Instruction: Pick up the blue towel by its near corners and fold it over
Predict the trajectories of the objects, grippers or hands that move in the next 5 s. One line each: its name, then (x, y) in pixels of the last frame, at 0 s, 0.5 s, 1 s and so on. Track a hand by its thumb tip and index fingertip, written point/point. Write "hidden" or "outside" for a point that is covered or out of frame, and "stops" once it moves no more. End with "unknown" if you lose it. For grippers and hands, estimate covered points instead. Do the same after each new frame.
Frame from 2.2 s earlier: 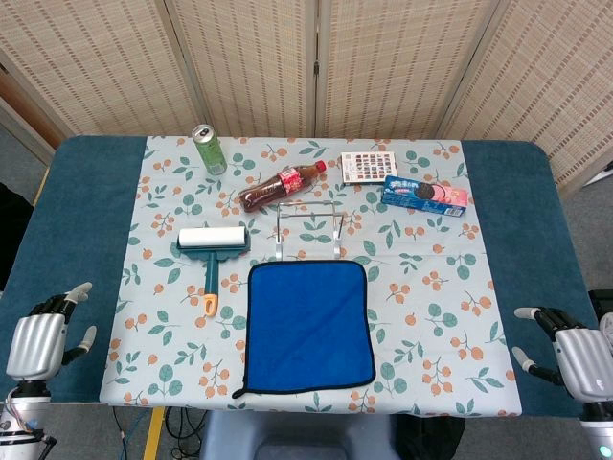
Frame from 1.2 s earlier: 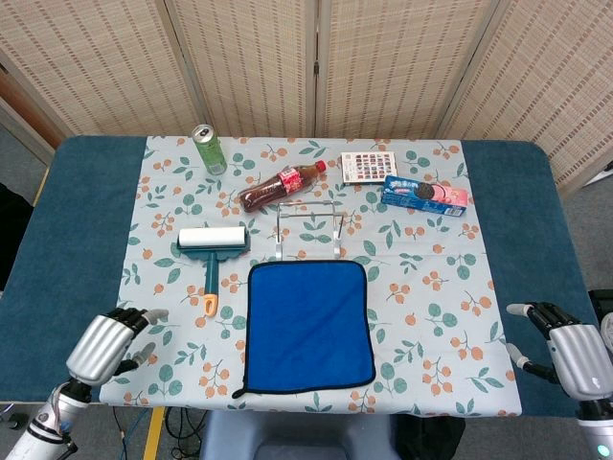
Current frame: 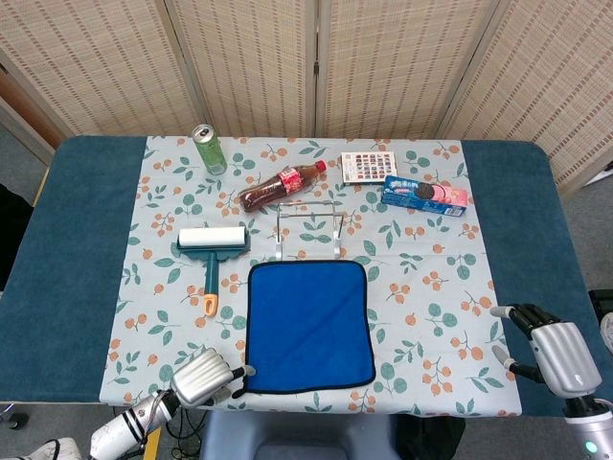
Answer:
left robot hand: (230, 393)/(254, 372) (243, 388)/(265, 373) (249, 385)/(262, 376) (252, 382)/(259, 379) (252, 382)/(260, 379) (251, 383)/(259, 381) (250, 384)/(257, 383) (249, 384)/(257, 383) (249, 384)/(257, 383) (249, 384)/(257, 383) (254, 367)/(261, 364)
right robot hand: (493, 347)/(490, 310) (497, 348)/(495, 312) (498, 348)/(497, 312) (480, 350)/(475, 316) (415, 366)/(398, 338) (378, 373)/(362, 357) (371, 378)/(358, 366) (368, 377)/(357, 366) (367, 374)/(358, 364) (364, 371)/(356, 362) (364, 360)/(357, 352)

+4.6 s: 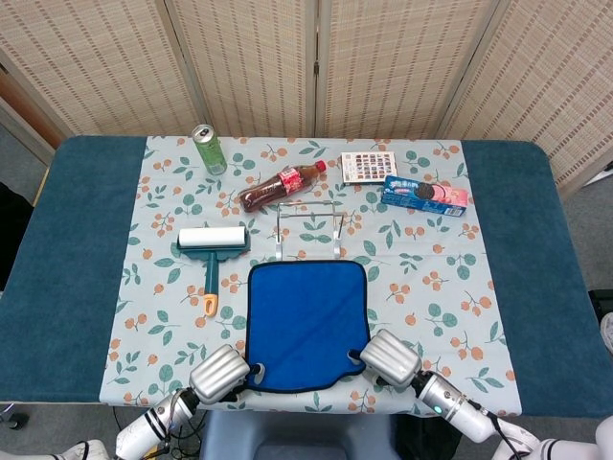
blue towel with grey underside: (307, 325) (308, 317) (312, 300) (324, 280) (328, 263) (323, 243) (316, 225) (310, 216) (308, 213) (307, 210) (309, 217)
left robot hand: (249, 383)/(257, 382) (255, 363)/(261, 359) (265, 322)/(270, 315) (281, 273)/(285, 265) (284, 235)/(288, 228) (275, 203)/(277, 196) (262, 177)/(264, 170) (256, 164)/(257, 157) (255, 160)/(256, 154) (253, 159)/(254, 152) (250, 163)/(248, 136)
right robot hand: (364, 371)/(356, 362) (364, 358)/(358, 349) (371, 323)/(368, 314) (385, 283)/(386, 274) (387, 253)/(390, 243) (379, 226)/(381, 217) (369, 207)/(371, 198) (361, 193)/(365, 184) (356, 185)/(360, 176) (354, 182)/(357, 173) (352, 179)/(351, 150)

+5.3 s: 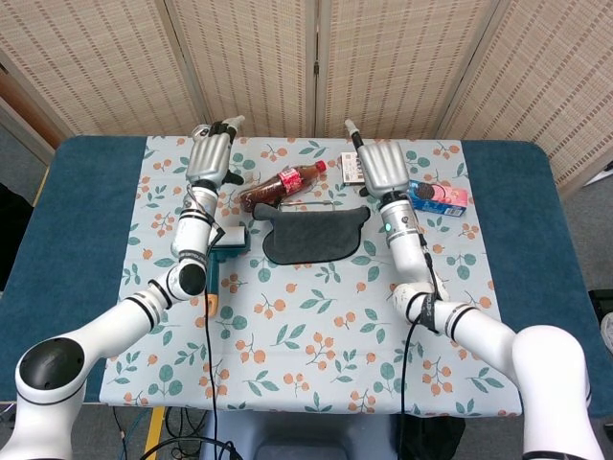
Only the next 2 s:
left robot hand: (251, 174)/(243, 118) (224, 193)/(215, 134) (182, 219)/(174, 161) (142, 247)/(133, 189) (106, 279)/(96, 223)
right robot hand: (352, 182)/(347, 121) (386, 200)/(380, 151) (431, 226)/(425, 196) (468, 261)/(465, 229) (503, 300)/(500, 268)

